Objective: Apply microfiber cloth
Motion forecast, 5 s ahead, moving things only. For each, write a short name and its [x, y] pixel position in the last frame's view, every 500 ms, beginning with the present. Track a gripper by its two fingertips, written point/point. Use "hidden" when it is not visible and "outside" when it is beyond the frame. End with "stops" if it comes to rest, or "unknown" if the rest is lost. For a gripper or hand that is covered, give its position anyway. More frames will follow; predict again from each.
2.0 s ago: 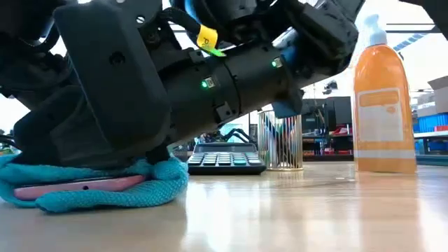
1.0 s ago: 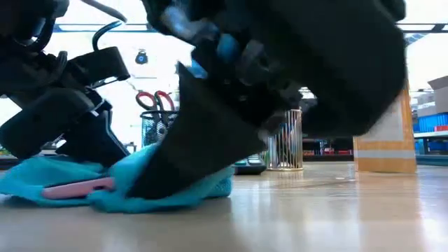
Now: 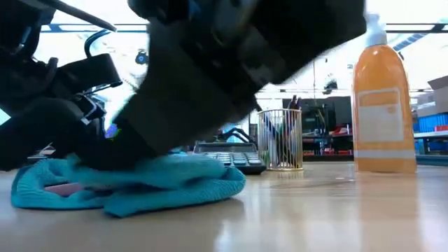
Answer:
teal microfiber cloth: [129, 183] [118, 181] [111, 178] [126, 184] [138, 173] [130, 177] [125, 167] [125, 177] [130, 173] stops
pink smartphone: [104, 186] [94, 187] [95, 184] [99, 186] [101, 183] [95, 188] [96, 182] [94, 188] [127, 178] [134, 180] [131, 180]
left gripper: [105, 171]/[119, 167] [105, 173]/[119, 168] [106, 173]/[120, 168] [106, 174]/[120, 169] [104, 175]/[118, 171] [95, 172]/[111, 167] [77, 155]/[98, 151] [64, 157]/[77, 150] [62, 155]/[73, 146] [97, 169]/[106, 161] [114, 177]/[123, 167]
right gripper: [74, 165]/[83, 160] [53, 169]/[62, 164] [64, 168]/[72, 164] [40, 161]/[49, 157] [129, 125]/[137, 123] [93, 154]/[102, 150] [76, 96]/[84, 94] [135, 137]/[143, 137] [150, 146]/[158, 144] [148, 146]/[156, 144] [145, 146]/[153, 144]

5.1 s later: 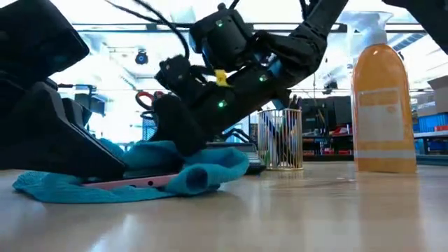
teal microfiber cloth: [133, 174] [136, 175] [143, 174] [158, 164] [156, 162] [143, 168] [145, 168] [146, 169] [145, 171] [150, 171] [159, 172]
pink smartphone: [131, 181] [134, 180] [130, 180] [129, 176] [110, 175] [86, 175] [91, 175] [93, 176] [94, 165] [94, 138] [70, 159]
left gripper: [118, 178]/[127, 169] [91, 184]/[101, 172] [76, 185]/[81, 181] [71, 185]/[78, 181] [45, 185]/[53, 180] [23, 180]/[35, 174] [39, 176]/[53, 171] [43, 178]/[55, 174] [38, 175]/[52, 169] [15, 169]/[35, 159] [2, 180]/[19, 166]
right gripper: [144, 146]/[153, 143] [161, 149]/[169, 148] [137, 155]/[145, 152] [237, 133]/[247, 133] [222, 70]/[228, 66] [164, 90]/[179, 74] [180, 151]/[212, 139] [184, 137]/[201, 141] [123, 142]/[128, 157] [93, 111]/[95, 127] [138, 115]/[145, 124]

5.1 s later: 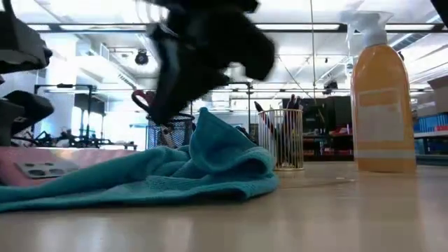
teal microfiber cloth: [161, 172] [137, 178] [97, 157] [97, 162] [98, 167] [100, 170] [106, 170] [113, 171] [111, 174] [113, 175] [117, 174]
pink smartphone: [64, 165] [76, 166] [74, 165] [80, 167] [87, 169] [93, 170] [99, 170] [108, 169] stops
left gripper: [0, 183]/[15, 168] [18, 181]/[34, 172] [28, 178]/[43, 169] [29, 178]/[44, 170] stops
right gripper: [150, 118]/[160, 125] [213, 154]/[225, 161] [91, 120]/[102, 124] [90, 130]/[101, 133] [90, 140]/[100, 142] [102, 147]/[111, 148] [132, 149]/[141, 150] [154, 150]/[163, 150] [146, 153]/[155, 153] [144, 156]/[153, 156] [154, 157]/[163, 157]

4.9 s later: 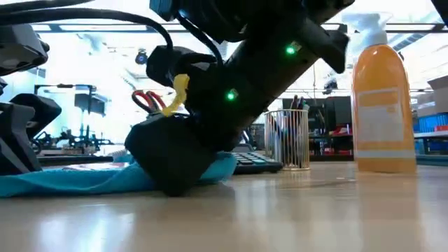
teal microfiber cloth: [119, 175] [109, 171] [136, 169] [164, 167] [181, 164] [194, 169] [218, 173] [223, 174] [222, 176] [214, 176] [211, 172]
pink smartphone: [111, 169] [111, 169] [120, 171] [129, 173] [133, 173] [132, 174] [132, 174] [139, 173] [143, 173] [131, 170] [127, 153]
left gripper: [31, 178]/[45, 174] [31, 178]/[45, 174] [26, 176]/[40, 170] [21, 173]/[35, 167] [70, 162]/[83, 155] [95, 173]/[108, 167] [89, 178]/[103, 171] [95, 176]/[110, 169] [104, 173]/[118, 166] [106, 172]/[119, 165] [92, 175]/[107, 167]
right gripper: [154, 157]/[163, 157] [154, 153]/[163, 153] [166, 157]/[174, 158] [177, 162]/[186, 163] [194, 147]/[202, 149] [227, 138]/[238, 140] [237, 141]/[248, 150] [180, 161]/[191, 171] [182, 169]/[196, 172] [163, 157]/[179, 168] [149, 131]/[165, 145]

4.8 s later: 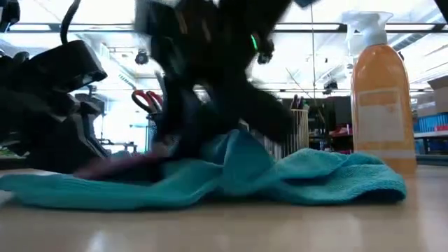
teal microfiber cloth: [214, 174] [208, 168] [202, 162] [184, 162] [159, 165] [152, 166] [149, 168] [146, 170] [143, 172] [149, 163] [146, 167]
pink smartphone: [127, 165] [127, 136] [126, 106] hidden hidden [146, 103] [149, 119] [155, 146] [161, 174] [156, 168] [126, 175]
left gripper: [98, 175]/[113, 167] [83, 176]/[98, 167] [69, 176]/[83, 168] [55, 174]/[70, 167] [41, 171]/[57, 164] [34, 171]/[50, 164] [34, 171]/[50, 163] [39, 171]/[55, 163] [43, 170]/[59, 162] [71, 161]/[86, 155] [89, 149]/[100, 143]
right gripper: [154, 143]/[171, 160] [142, 112]/[156, 123] [129, 81]/[141, 87] [131, 48]/[142, 53] [141, 14]/[154, 21] [137, 55]/[153, 55] [157, 99]/[171, 96] [196, 132]/[206, 129] [234, 165]/[240, 163] [164, 121]/[171, 124] [100, 149]/[109, 153]

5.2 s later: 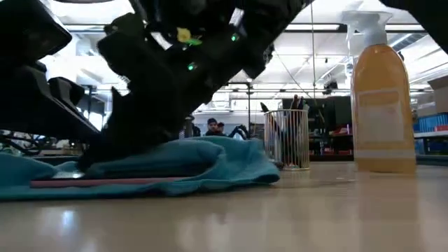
teal microfiber cloth: [143, 170] [140, 170] [139, 171] [138, 172] [138, 172] [145, 172] [139, 168] [129, 164] [119, 160] [116, 157] [114, 154]
pink smartphone: [112, 179] [102, 180] [104, 179] [107, 179] [108, 178] [104, 178] [102, 178] [101, 177] [99, 176] [96, 179] [92, 182]
left gripper: [94, 144]/[105, 137] [83, 147]/[94, 141] [75, 158]/[86, 151] [68, 169]/[78, 160] [62, 177]/[72, 167] [65, 177]/[75, 166] [67, 176]/[77, 166] [68, 175]/[78, 165] [70, 175]/[79, 165] [65, 176]/[74, 165] [59, 176]/[69, 165]
right gripper: [76, 167]/[84, 171] [63, 166]/[70, 171] [70, 164]/[77, 169] [77, 162]/[83, 167] [90, 159]/[97, 164] [128, 154]/[136, 160] [103, 139]/[110, 145] [61, 122]/[68, 128] [20, 104]/[27, 111] [22, 99]/[30, 105] [25, 94]/[33, 99]

